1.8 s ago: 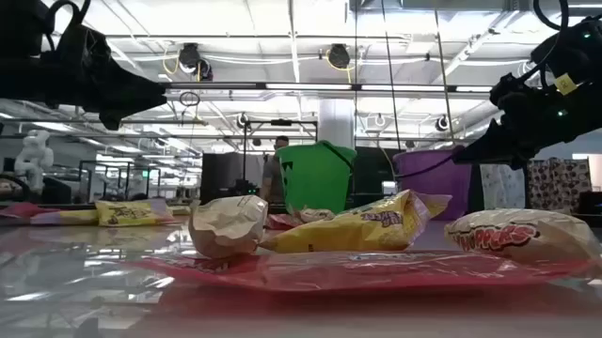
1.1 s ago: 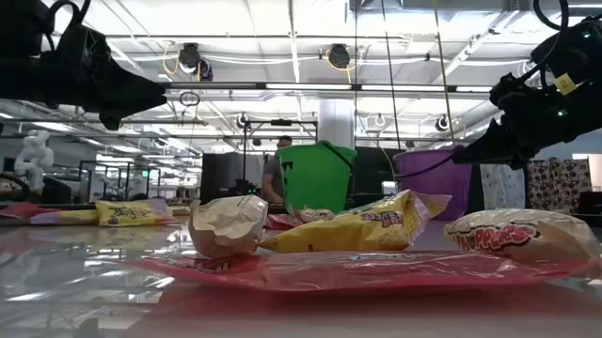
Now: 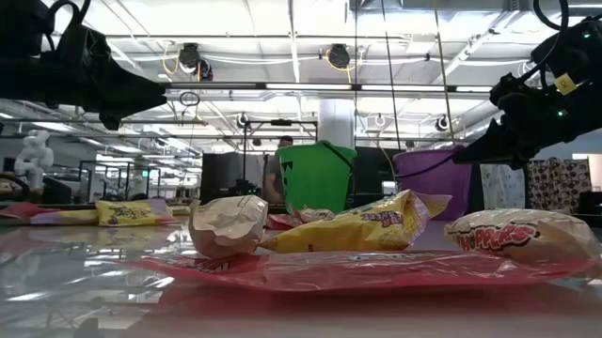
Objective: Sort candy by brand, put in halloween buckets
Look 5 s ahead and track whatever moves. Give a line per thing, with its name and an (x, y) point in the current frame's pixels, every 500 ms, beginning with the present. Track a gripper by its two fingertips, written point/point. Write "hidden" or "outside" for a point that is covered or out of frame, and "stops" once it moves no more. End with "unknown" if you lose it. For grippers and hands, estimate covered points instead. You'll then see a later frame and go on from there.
robot's left gripper: (167, 103)/(165, 94) (167, 103)/(165, 94) (167, 103)/(165, 94) (166, 104)/(165, 91) (166, 101)/(165, 83) (171, 15)/outside (274, 13)/outside (342, 97)/(343, 88) (320, 193)/(321, 191) (298, 207)/(299, 209) (295, 224)/(295, 228)
robot's right gripper: (452, 162)/(452, 162) (452, 162)/(452, 162) (446, 147)/(446, 147) (435, 87)/(435, 87) (405, 71)/(405, 71) (371, 60)/(371, 60) (342, 38)/(342, 38) (376, 101)/(376, 101) (391, 121)/(391, 121) (386, 124)/(386, 124) (386, 124)/(386, 124)

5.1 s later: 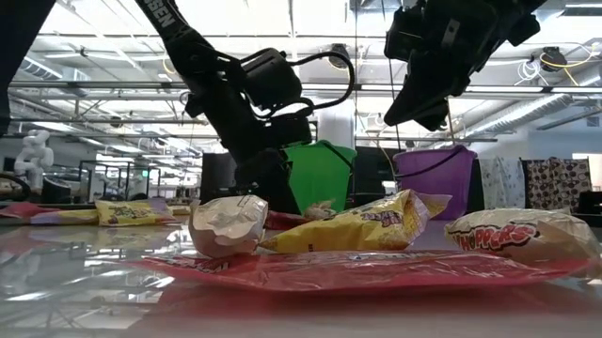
small yellow candy packet: (316, 211) (318, 206) (319, 128) (311, 111) hidden hidden hidden hidden hidden hidden hidden
yellow and purple candy packet: (134, 213) (134, 213) (134, 213) (134, 213) (134, 213) (134, 213) (134, 213) (134, 214) (134, 215) (212, 176) hidden
robot's left gripper: (295, 228)/(295, 231) (310, 202)/(310, 202) (325, 100)/(325, 99) (306, 122)/(306, 122) (303, 123)/(307, 122) (252, 107)/(252, 98) (175, 170)/(170, 167) (151, 205)/(145, 205) (159, 205)/(157, 205) (218, 154)/(218, 154) (295, 62)/(295, 62)

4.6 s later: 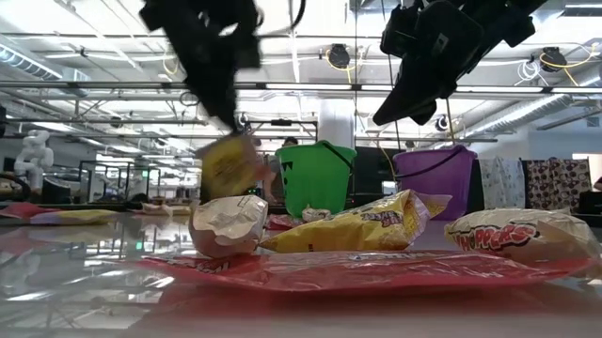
robot's left gripper: (243, 129)/(243, 129) (295, 67)/(295, 67) (304, 121)/(305, 122) (282, 97)/(286, 97) (204, 107)/(202, 102) (182, 184)/(185, 185) (174, 211)/(175, 215) (187, 214)/(187, 215) (214, 175)/(215, 175) (218, 176)/(219, 177) (205, 209)/(205, 217)

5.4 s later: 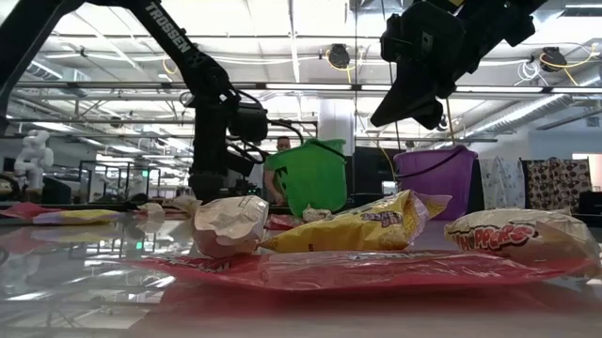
small yellow candy packet: (186, 205) (235, 179) (284, 152) (324, 131) hidden hidden hidden hidden hidden hidden hidden
green halloween bucket: (311, 177) (317, 178) (322, 178) stops
yellow candy packet: hidden hidden hidden hidden hidden hidden hidden hidden hidden (567, 192) (464, 144)
robot's left gripper: (202, 219)/(202, 220) (214, 177)/(214, 177) (297, 100)/(297, 100) (329, 112)/(331, 109) (331, 89)/(337, 76) (364, 38)/(362, 19) (367, 38)/(366, 19) (366, 42)/(365, 22) (363, 48)/(363, 29) (363, 47)/(363, 28) (381, 88)/(383, 67)
robot's right gripper: (372, 125)/(372, 125) (372, 125)/(372, 125) (372, 125)/(372, 125) (371, 123)/(371, 123) (415, 103)/(415, 103) outside outside outside outside outside (457, 116)/(457, 116)

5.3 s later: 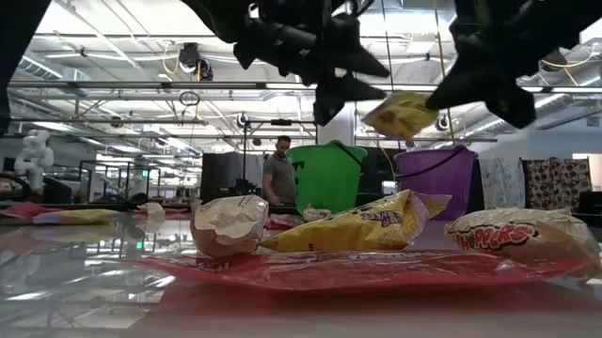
yellow candy packet: (402, 115) (398, 114) (395, 112) (389, 108) (375, 107) (339, 101) hidden hidden hidden hidden hidden
robot's left gripper: (383, 98)/(386, 78) (383, 103)/(387, 86) (384, 92)/(385, 72) (385, 102)/(386, 89) (382, 96)/(382, 96) (331, 91)/(331, 91) (309, 116)/(313, 115) (339, 84)/(342, 73) (361, 127)/(365, 123) (364, 198)/(372, 198) (357, 222)/(361, 223)
robot's right gripper: (427, 109)/(427, 109) (423, 107)/(423, 107) (423, 108)/(423, 108) (413, 105)/(413, 105) (411, 104)/(413, 107) (413, 103)/(418, 117) (413, 104)/(418, 117) (414, 104)/(419, 117) (419, 106)/(423, 120) (423, 107)/(428, 122) (423, 107)/(428, 122)

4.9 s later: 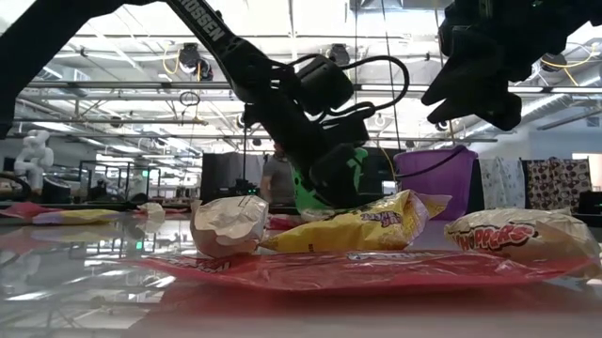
small yellow candy packet: hidden (360, 181) (349, 103) (323, 117) hidden hidden hidden hidden hidden hidden hidden
robot's left gripper: (358, 223)/(363, 224) (374, 167)/(374, 167) (356, 91)/(356, 91) (327, 106)/(327, 106) (320, 110)/(326, 109) (347, 104)/(354, 98) (352, 101)/(360, 93) (356, 98)/(365, 88) (362, 54)/(369, 38) (345, 35)/(349, 16) (361, 0)/(355, 0)
robot's right gripper: (423, 107)/(428, 122) (424, 109)/(428, 123) (424, 109)/(428, 123) (423, 109)/(428, 123) (431, 115)/(434, 129) (513, 185)/(525, 187) (497, 192)/(507, 190) (487, 217)/(496, 214) (474, 204)/(475, 204) (398, 92)/(398, 92) (396, 80)/(396, 80)

